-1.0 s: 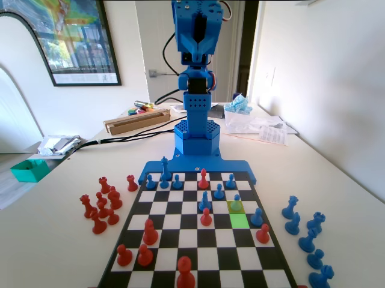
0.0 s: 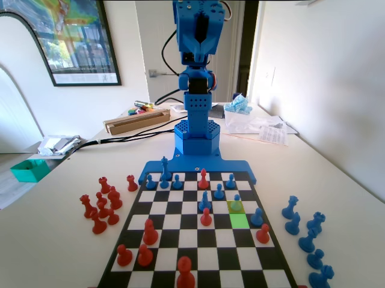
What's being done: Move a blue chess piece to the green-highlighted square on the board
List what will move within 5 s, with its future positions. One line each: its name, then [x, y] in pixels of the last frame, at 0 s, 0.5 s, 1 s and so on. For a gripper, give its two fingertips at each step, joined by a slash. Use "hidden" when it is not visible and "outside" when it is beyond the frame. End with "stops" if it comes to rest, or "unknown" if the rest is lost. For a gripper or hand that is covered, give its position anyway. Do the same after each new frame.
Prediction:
gripper: [194, 76]/[194, 76] [207, 60]/[207, 60] [231, 102]/[231, 102] [224, 173]/[226, 174] [220, 198]/[227, 200] [226, 202]/[235, 204] [229, 208]/[237, 210] [232, 211]/[243, 213] [229, 213]/[239, 215] [229, 214]/[230, 215] [232, 222]/[234, 222]

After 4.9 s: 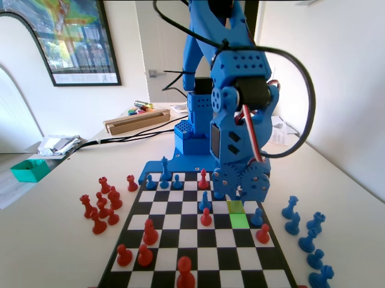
blue chess pawn: [237, 202] [238, 213] [240, 217] stops
gripper: [230, 218]/[232, 219] [233, 232]/[235, 233] [234, 230]/[236, 230] [233, 231]/[243, 234] [237, 217]/[250, 220] [234, 143]/[239, 143] [215, 81]/[215, 81] [203, 94]/[203, 94] [203, 96]/[203, 96] [195, 84]/[195, 84] [193, 78]/[193, 78]

